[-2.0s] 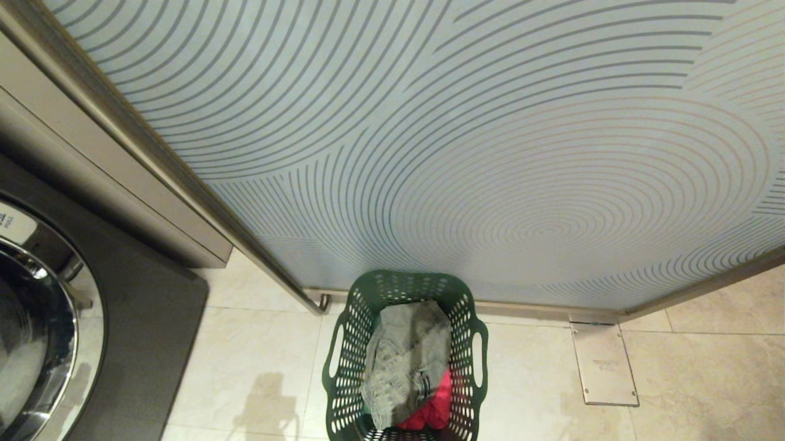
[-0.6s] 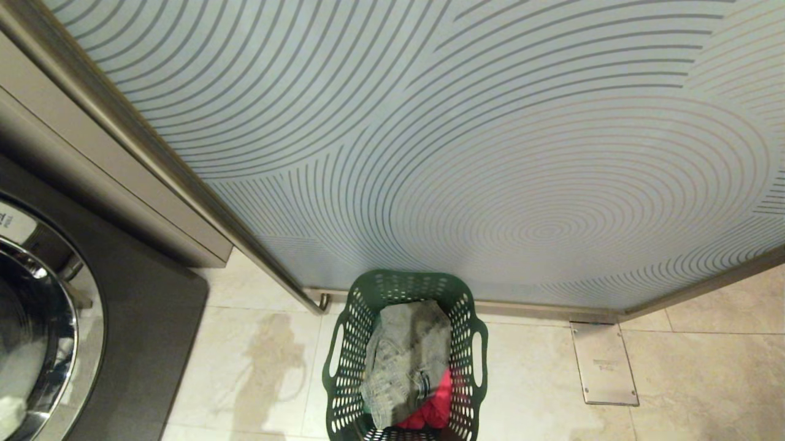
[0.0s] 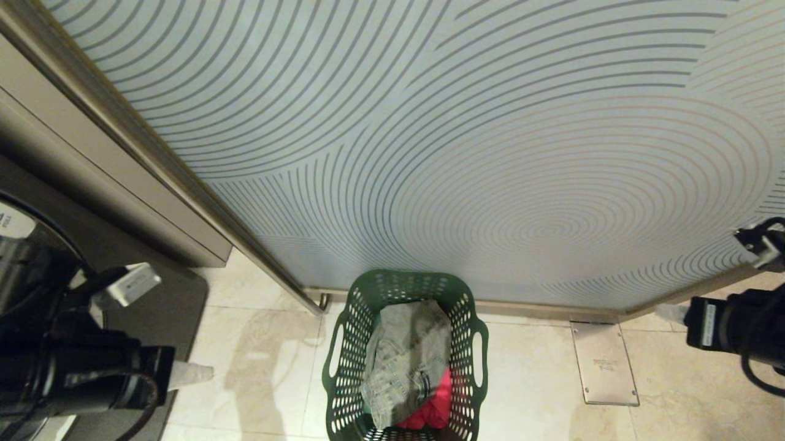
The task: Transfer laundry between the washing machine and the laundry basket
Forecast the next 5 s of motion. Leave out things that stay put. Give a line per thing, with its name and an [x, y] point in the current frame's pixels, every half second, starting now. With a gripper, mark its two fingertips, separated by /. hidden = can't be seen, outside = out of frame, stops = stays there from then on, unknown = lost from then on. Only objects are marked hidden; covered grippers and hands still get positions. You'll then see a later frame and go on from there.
robot's left gripper: [188, 372]/[210, 372] [226, 367]/[274, 364] [233, 383]/[285, 383] [277, 375]/[325, 375] [302, 365]/[347, 366] [312, 353]/[354, 355] [314, 356]/[355, 360] [313, 360]/[354, 364] [312, 364]/[353, 368] [313, 362]/[354, 367] [317, 359]/[357, 363]
robot's right gripper: [668, 309]/[671, 309] [570, 310]/[600, 314] [501, 320]/[542, 324] [474, 344]/[517, 347] [470, 357]/[514, 359] [465, 352]/[508, 354] [460, 347]/[503, 349] [453, 334]/[494, 336] [441, 338]/[482, 340] [433, 345]/[475, 346] [431, 347]/[471, 348]

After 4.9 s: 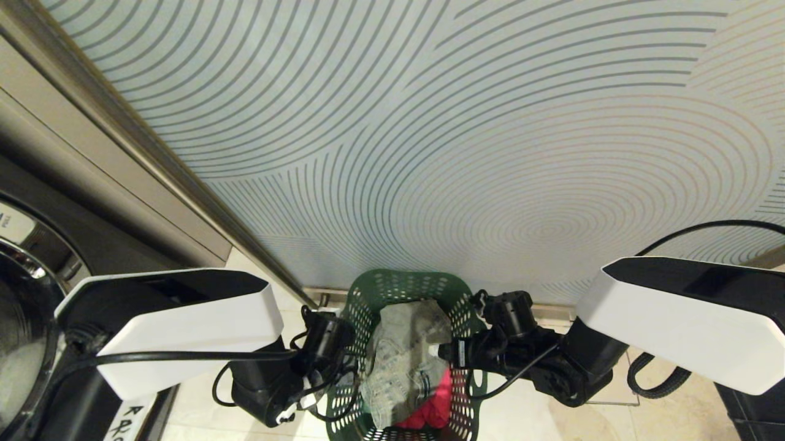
green laundry basket with clothes: [405, 364] [405, 364] [404, 364] [401, 362] [398, 361] [393, 359] [396, 364] [397, 370] [395, 371] [395, 372] [396, 380]
robot's left gripper: [316, 360]/[357, 364] [319, 358]/[359, 362] [333, 361]/[345, 362] [338, 363]/[345, 363] [336, 364]/[343, 365] [331, 377]/[338, 379] [341, 380]/[345, 381] [341, 382]/[346, 383] stops
robot's right gripper: [431, 346]/[471, 347] [431, 347]/[471, 348] [443, 349]/[461, 349] [452, 351]/[456, 351] [445, 345]/[449, 345] [444, 345]/[448, 344] [444, 341]/[448, 341] [444, 340]/[448, 340] [440, 338]/[444, 337] stops

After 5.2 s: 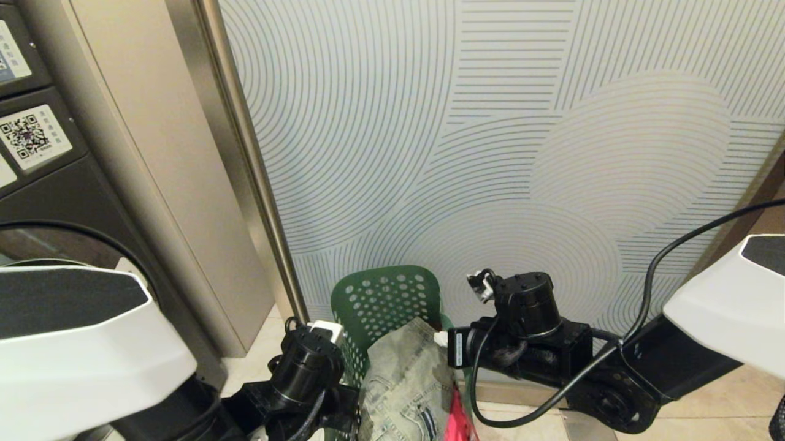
green laundry basket with clothes: [396, 383] [390, 391] [388, 395] [389, 397] [390, 398] [392, 396] [395, 392] [394, 392] [393, 395] [394, 396] [400, 395]
robot's left gripper: [342, 387]/[346, 389] [339, 392]/[343, 393] [336, 407]/[341, 408] [339, 406]/[343, 408] [339, 406]/[344, 408] stops

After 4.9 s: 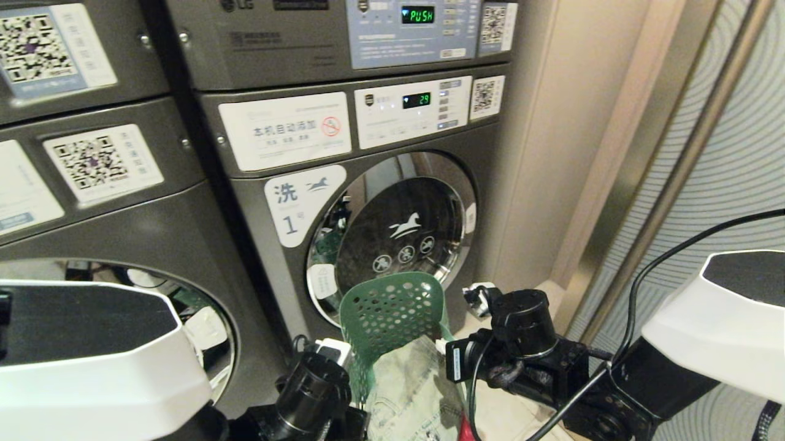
green laundry basket with clothes: [401, 394] [394, 398] [391, 397] [393, 399] [396, 397] [420, 389] [445, 386] [465, 383] [473, 383] [476, 377] [474, 372]
robot's left gripper: [346, 405]/[350, 407] [346, 406]/[351, 408] [348, 407]/[352, 408] [348, 410]/[352, 412] [355, 403]/[360, 405] [379, 392]/[384, 393] [412, 393]/[416, 395] [441, 386]/[445, 388] [450, 396]/[455, 398] [455, 399]/[459, 402] [457, 396]/[461, 398]
robot's right gripper: [431, 344]/[435, 343] [430, 346]/[434, 345] [430, 344]/[434, 343] [431, 348]/[434, 347] [433, 345]/[437, 344] [462, 330]/[466, 329] [484, 329]/[488, 329] [502, 330]/[506, 330] [508, 338]/[512, 338] [514, 333]/[518, 333] [515, 336]/[518, 336]

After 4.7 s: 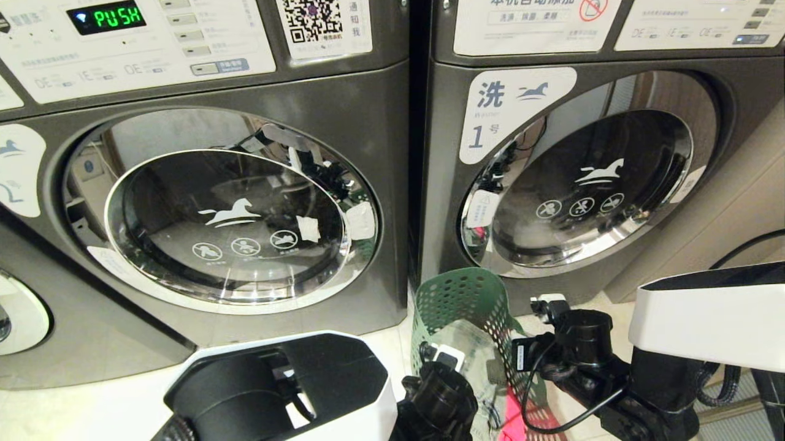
robot's left gripper: [456, 399]/[460, 401] [458, 392]/[462, 395] [458, 381]/[462, 383] [450, 377]/[469, 387] [420, 366]/[456, 384] [400, 355]/[441, 373] [373, 339]/[412, 355] [368, 332]/[407, 347] [372, 323]/[413, 337] [361, 311]/[405, 325] [322, 297]/[351, 303]
robot's right gripper: [515, 332]/[518, 332] [515, 337]/[518, 337] [514, 336]/[518, 336] [514, 337]/[517, 337] [514, 334]/[518, 334] [515, 336]/[518, 336] [515, 337]/[518, 336] [505, 338]/[528, 337] [507, 347]/[547, 340] [525, 326]/[576, 318] [554, 324]/[593, 316]

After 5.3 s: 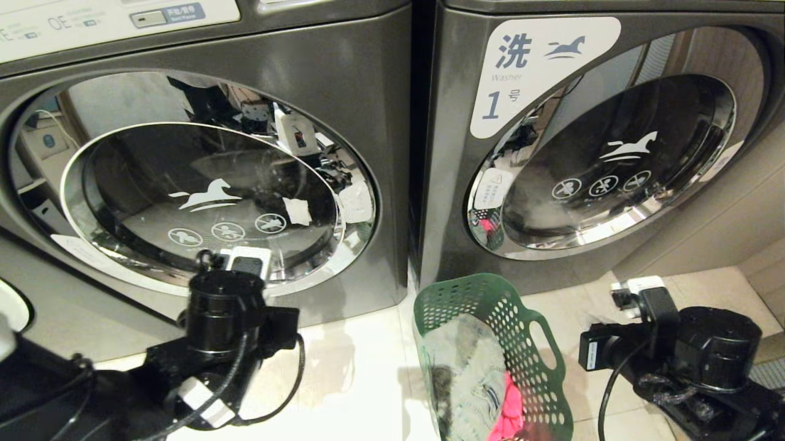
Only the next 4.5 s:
green laundry basket with clothes: [489, 371] [489, 371] [489, 371] [489, 371] [489, 371] [489, 371] [489, 371] [489, 373] [487, 382] [484, 390]
robot's left gripper: [270, 300]/[273, 300] [130, 333]/[133, 332] outside/[0, 413] outside outside outside outside stops
robot's right gripper: [584, 313]/[589, 312] [665, 323]/[667, 323] [764, 326]/[767, 327] [735, 418]/[739, 418] outside outside/[567, 363] outside outside outside outside

